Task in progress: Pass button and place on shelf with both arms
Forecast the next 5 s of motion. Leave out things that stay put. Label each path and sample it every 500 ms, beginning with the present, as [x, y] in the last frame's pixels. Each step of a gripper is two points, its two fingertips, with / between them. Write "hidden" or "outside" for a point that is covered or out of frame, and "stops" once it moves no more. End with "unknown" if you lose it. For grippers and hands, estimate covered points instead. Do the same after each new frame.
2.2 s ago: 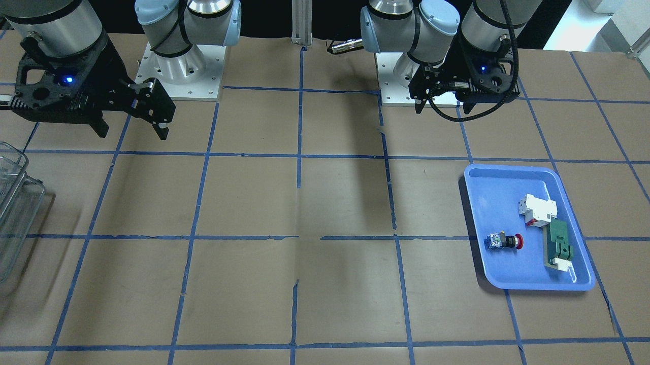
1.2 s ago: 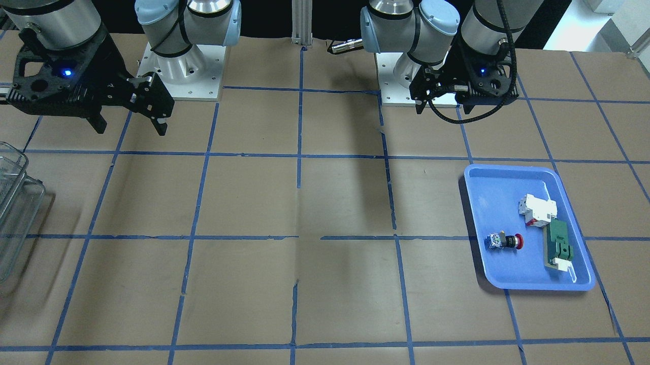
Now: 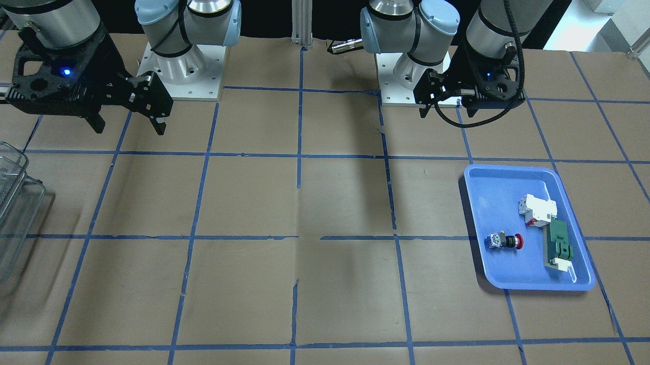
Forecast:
robot's left gripper: [466, 115]/[423, 115] [496, 125]/[456, 130] [504, 127]/[465, 133] [540, 137]/[507, 151] [560, 163]/[547, 189] [556, 192]/[565, 222] [544, 211]/[561, 244] [536, 221]/[552, 255] [523, 222]/[536, 256] [515, 221]/[527, 254] [509, 220]/[519, 253]

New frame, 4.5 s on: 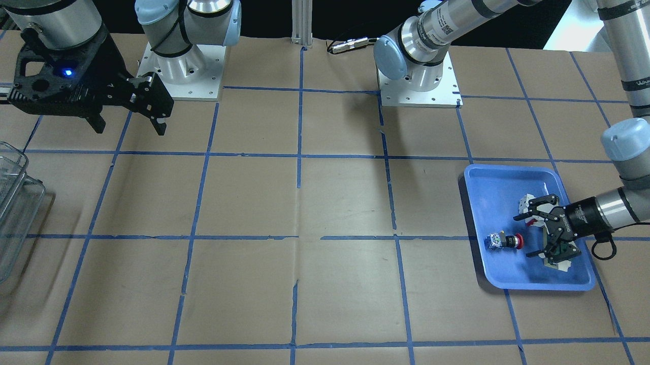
red-capped push button: [505, 241] [505, 240] [505, 238] [502, 236] [464, 221] [400, 191] [342, 168] [309, 160] [276, 153] [257, 148] [256, 146]
robot's left gripper: [514, 220]/[526, 254] [508, 220]/[519, 253] [504, 228]/[509, 244] [502, 227]/[507, 242] [476, 217]/[479, 234] [408, 184]/[407, 201] [337, 148]/[333, 166] [297, 144]/[292, 162] [276, 145]/[272, 164] [267, 139]/[263, 157] [266, 136]/[261, 154]
robot's right gripper: [162, 130]/[107, 129] [162, 131]/[107, 129] [162, 131]/[107, 129] [162, 131]/[107, 129] [155, 135]/[99, 133] [141, 126]/[79, 133] [149, 104]/[94, 124] [171, 89]/[134, 125] [191, 106]/[166, 145] [212, 123]/[202, 164] [228, 119]/[224, 159]

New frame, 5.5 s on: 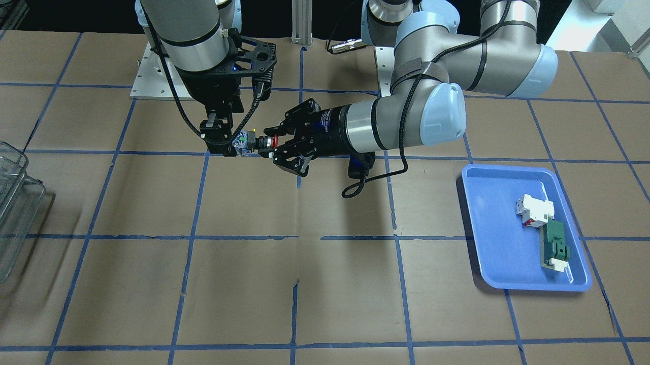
red-capped push button: [254, 143] [254, 142] [255, 141] [255, 141] [256, 141] [254, 141] [220, 154] [190, 164] hidden hidden hidden
robot's left gripper: [266, 135]/[261, 153] [266, 134]/[261, 151] [265, 133]/[261, 151] [266, 133]/[261, 151] [266, 132]/[261, 150] [266, 132]/[262, 151] [279, 124]/[271, 166] [360, 172]/[359, 213] [467, 180]/[454, 213] [500, 156]/[462, 169] [483, 142]/[439, 145]
robot's right gripper: [239, 112]/[231, 151] [244, 117]/[232, 156] [248, 122]/[236, 161] [251, 122]/[240, 159] [249, 135]/[244, 153] [249, 135]/[245, 153] [245, 137]/[240, 155] [171, 159]/[161, 177] [41, 166]/[26, 184] outside outside

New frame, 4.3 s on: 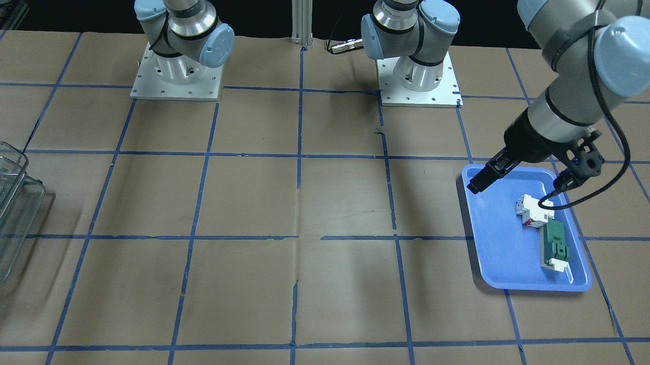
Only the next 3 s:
robot's left gripper: [496, 167]/[470, 191] [490, 145]/[447, 151] [473, 136]/[429, 136] [471, 123]/[426, 120] stops
robot's right gripper: outside outside outside outside outside [90, 130]/[48, 165] [161, 122]/[108, 143]

